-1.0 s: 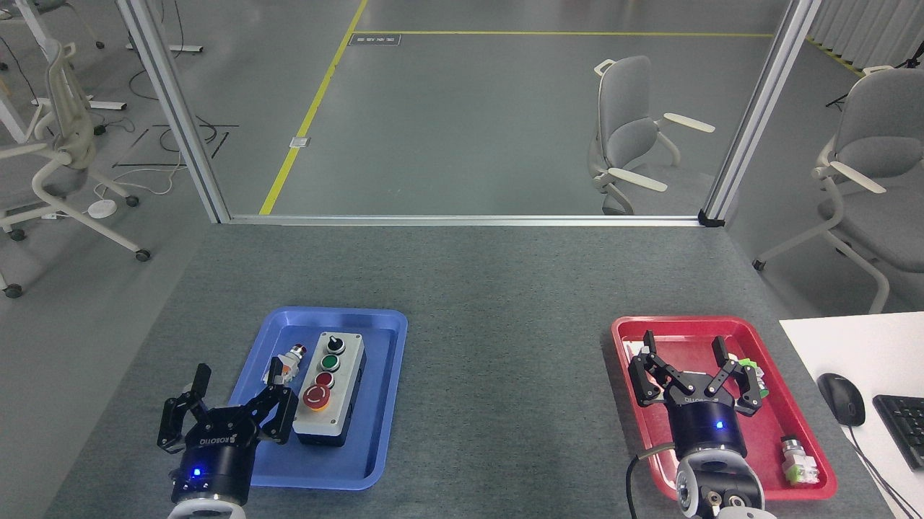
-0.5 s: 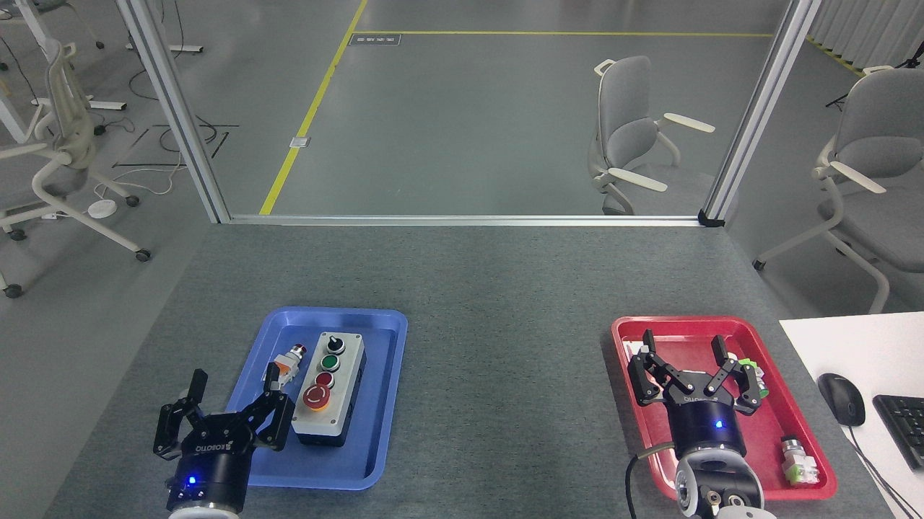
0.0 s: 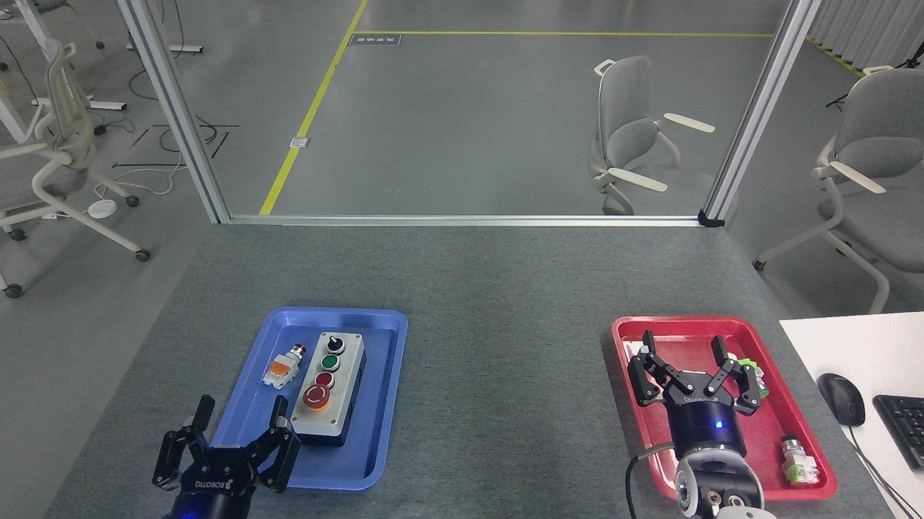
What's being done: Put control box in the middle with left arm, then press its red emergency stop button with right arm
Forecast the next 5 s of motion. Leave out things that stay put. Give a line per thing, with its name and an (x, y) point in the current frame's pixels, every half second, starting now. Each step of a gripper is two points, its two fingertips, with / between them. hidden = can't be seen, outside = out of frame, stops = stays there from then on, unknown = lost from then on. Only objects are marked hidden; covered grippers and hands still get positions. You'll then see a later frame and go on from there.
grey control box with buttons: (329, 388) (329, 388) (329, 388) (329, 388) (329, 387) (331, 380) (334, 376) (335, 371) (330, 360) (351, 328) (454, 369)
robot's left gripper: (207, 397)/(274, 395) (251, 421)/(316, 427) (288, 419)/(348, 428) (301, 419)/(359, 428) (294, 416)/(351, 424) (289, 408)/(345, 415) (293, 401)/(347, 408) (303, 389)/(347, 394) (331, 380)/(331, 380) (328, 340)/(328, 340) (449, 360)/(449, 360)

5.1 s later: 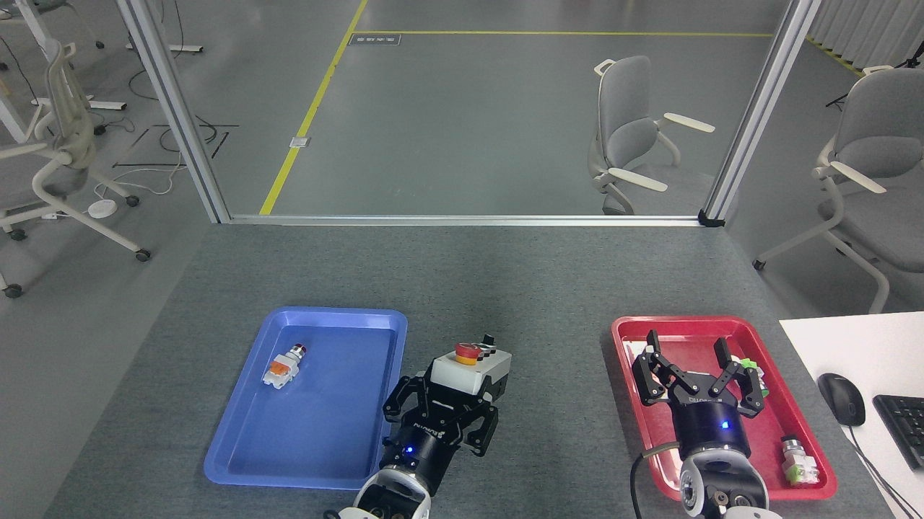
grey control box with buttons: (471, 378) (509, 396) (527, 413) (535, 414) (540, 416) (535, 421) (526, 420) stops
robot's left gripper: (461, 363)/(461, 363) (503, 387)/(503, 387) (512, 428)/(512, 428) (524, 423)/(524, 423) (505, 415)/(548, 444) (495, 424)/(545, 455) (455, 426)/(505, 456) (377, 428)/(431, 453) (239, 381)/(303, 384) (204, 321)/(265, 312) (206, 311)/(265, 305)
robot's right gripper: (714, 341)/(652, 335) (715, 340)/(653, 334) (715, 341)/(653, 334) (712, 335)/(650, 329) (709, 332)/(648, 327) (690, 329)/(635, 329) (580, 346)/(577, 348) (546, 365)/(546, 365) (501, 392)/(501, 392) (495, 417)/(495, 417) (497, 412)/(487, 422)

